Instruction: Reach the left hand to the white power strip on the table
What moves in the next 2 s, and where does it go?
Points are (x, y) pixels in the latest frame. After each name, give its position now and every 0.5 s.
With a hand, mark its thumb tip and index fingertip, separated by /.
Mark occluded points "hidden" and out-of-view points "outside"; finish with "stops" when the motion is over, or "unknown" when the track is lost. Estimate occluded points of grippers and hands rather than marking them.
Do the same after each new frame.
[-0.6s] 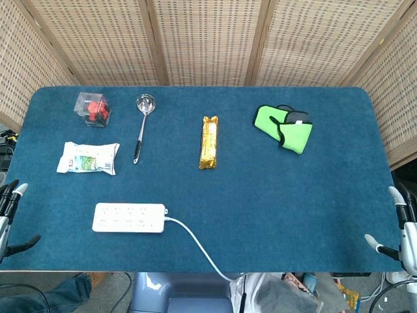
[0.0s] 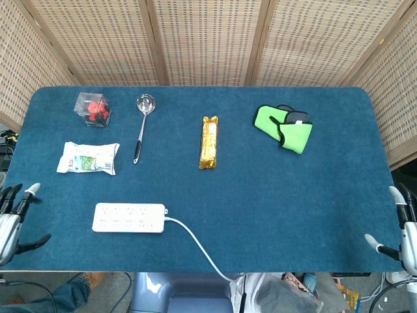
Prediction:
left robot hand: (50, 235)/(39, 184) (93, 238)/(109, 203) (128, 239)/(143, 213) (137, 240)/(152, 217) (138, 240)/(152, 217)

